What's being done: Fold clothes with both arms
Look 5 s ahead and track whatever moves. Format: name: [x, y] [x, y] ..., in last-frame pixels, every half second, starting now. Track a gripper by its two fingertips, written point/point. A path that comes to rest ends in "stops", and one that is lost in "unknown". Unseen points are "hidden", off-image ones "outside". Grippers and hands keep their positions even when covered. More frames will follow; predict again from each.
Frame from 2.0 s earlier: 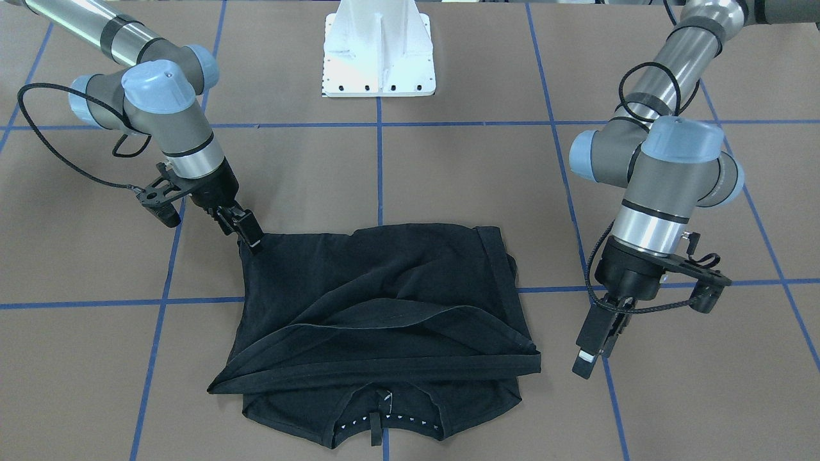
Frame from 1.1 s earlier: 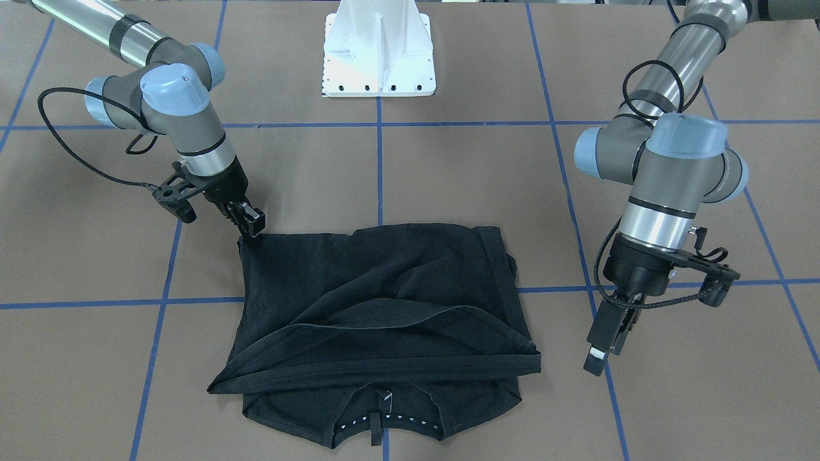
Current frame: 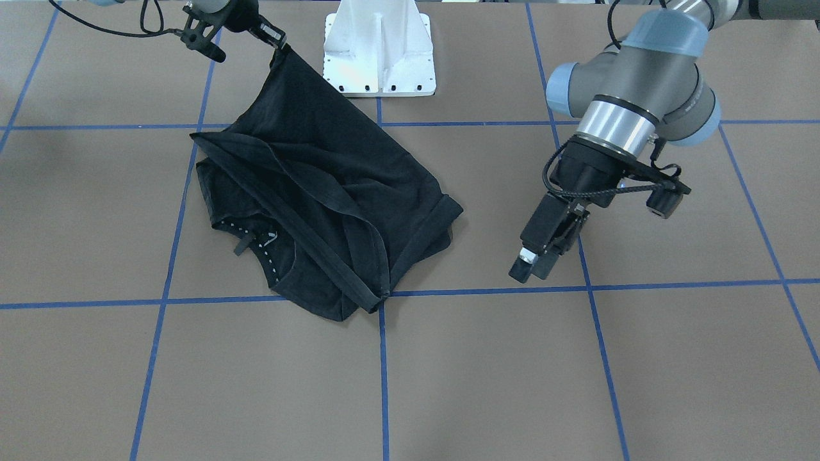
black T-shirt: [322, 192] [322, 193] [323, 193] [323, 193] [323, 193] [323, 193] [323, 193] [341, 206] [373, 245] [388, 275] [392, 283]
robot's left gripper: [540, 278]/[519, 280] [504, 220]/[475, 230] [486, 192]/[458, 203] [467, 195]/[447, 202] [469, 200]/[451, 206] [464, 200]/[447, 206] [455, 204]/[443, 208] [463, 219]/[462, 220] [491, 316]/[490, 316] [488, 395]/[484, 395] [538, 355]/[507, 354]
robot's right gripper: [288, 52]/[288, 52] [298, 59]/[279, 47] [291, 130]/[267, 112] [293, 163]/[269, 144] [293, 167]/[268, 148] [290, 171]/[266, 151] [289, 171]/[265, 151] [287, 172]/[263, 152] [286, 172]/[262, 152] [287, 175]/[263, 155] [318, 202]/[293, 184]

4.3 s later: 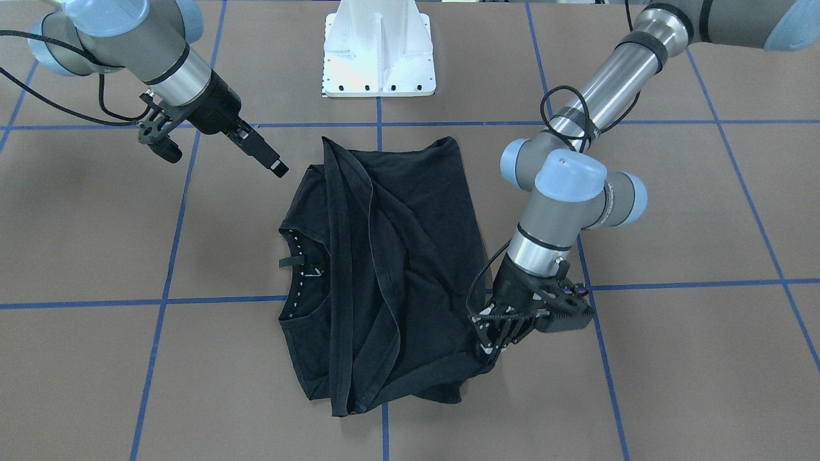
black T-shirt: [387, 271] [391, 280] [394, 288] [397, 296] [397, 296] [397, 296] [397, 296] [394, 293] [387, 286] stops
robot's left gripper: [485, 375]/[484, 375] [511, 388]/[491, 389] [577, 307]/[535, 301] [609, 269]/[570, 262] [617, 263]/[578, 256] stops
robot's right gripper: [285, 174]/[261, 154] [300, 188]/[276, 169] [351, 200]/[319, 188] [387, 173]/[352, 177] [386, 172]/[359, 181] [382, 183]/[361, 190] [363, 187]/[362, 187] [327, 166]/[327, 166] [329, 169]/[311, 172] [344, 163]/[303, 162] [344, 167]/[318, 153]

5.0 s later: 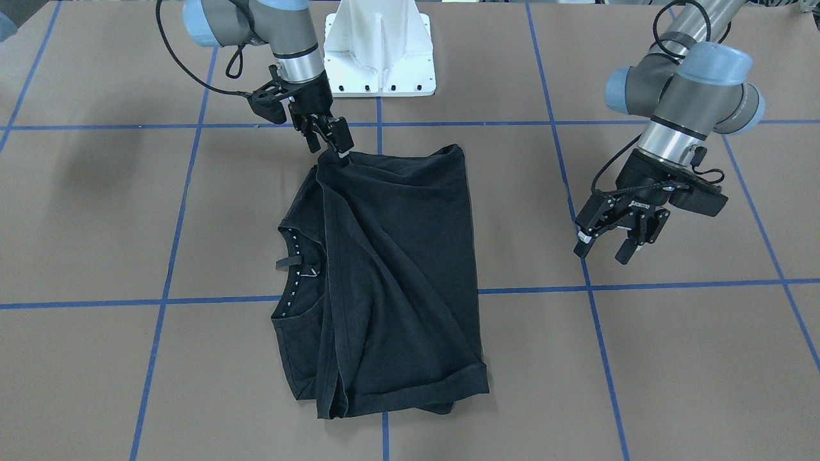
robot's left gripper: [618, 262]/[579, 256] [618, 262]/[580, 256] [619, 263]/[580, 256] [622, 262]/[584, 257] [623, 262]/[584, 256] [616, 258]/[580, 252] [551, 207]/[527, 204] [491, 146]/[473, 149] [449, 135]/[432, 143] stops
robot's right gripper: [344, 167]/[318, 153] [337, 170]/[315, 154] [334, 172]/[317, 159] [328, 169]/[325, 167] [325, 168]/[325, 167] [320, 156]/[319, 156] [318, 150]/[318, 150] stops

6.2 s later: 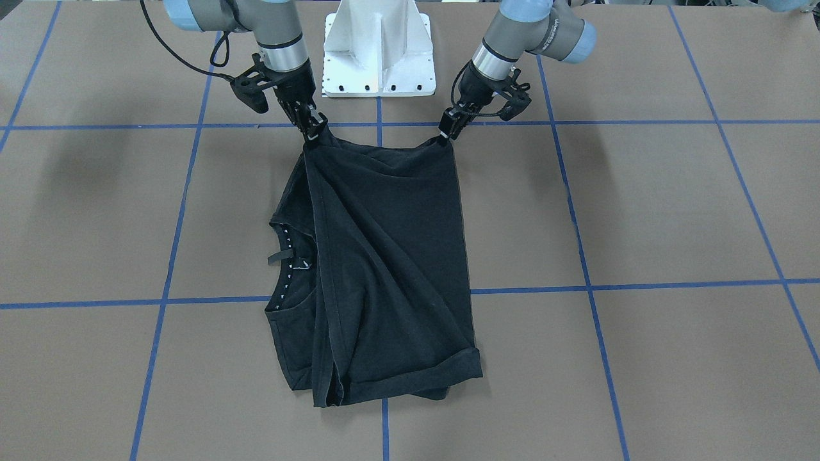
black T-shirt: [378, 271] [378, 263] [377, 254] [376, 241] [372, 208] [371, 198] [372, 221] [373, 244] [375, 261] [377, 270] [377, 270]
robot's left gripper: [450, 139]/[440, 145] [443, 139]/[443, 139] [448, 122]/[448, 122] [446, 98]/[446, 98] [440, 56]/[440, 56] [445, 90]/[445, 90] [472, 195]/[472, 195] [484, 253]/[484, 253] [495, 330]/[494, 332] [526, 345]/[507, 370] [563, 301]/[529, 310]
robot's right gripper: [314, 147]/[314, 147] [313, 148]/[313, 148] [314, 146]/[314, 146] [315, 119]/[314, 119] [313, 81]/[313, 81] [308, 106]/[307, 106] [296, 180]/[296, 180] [298, 244]/[297, 244] [311, 305]/[304, 295] [307, 365]/[282, 326] [252, 350]/[216, 322]

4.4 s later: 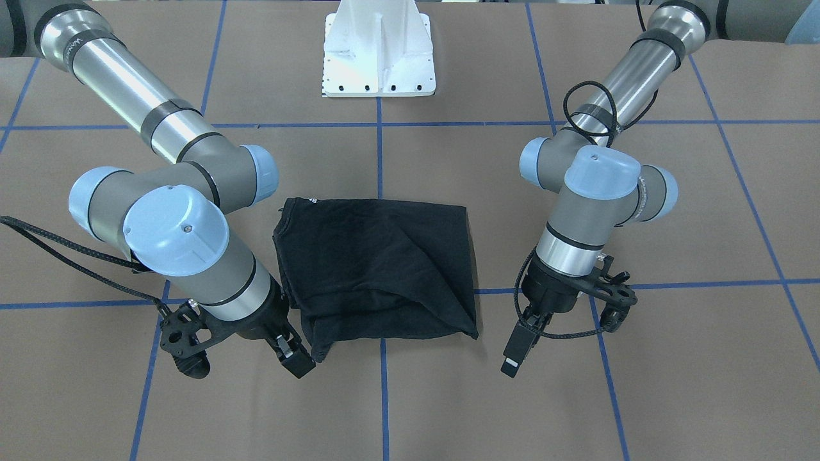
robot's left gripper: [524, 348]/[508, 371] [555, 309]/[523, 320] [655, 267]/[608, 259] [807, 229]/[751, 213] outside/[806, 168] outside outside outside stops
robot's right gripper: [308, 363]/[285, 327] [263, 353]/[228, 322] [149, 331]/[100, 322] [27, 283]/outside outside outside outside outside outside outside outside

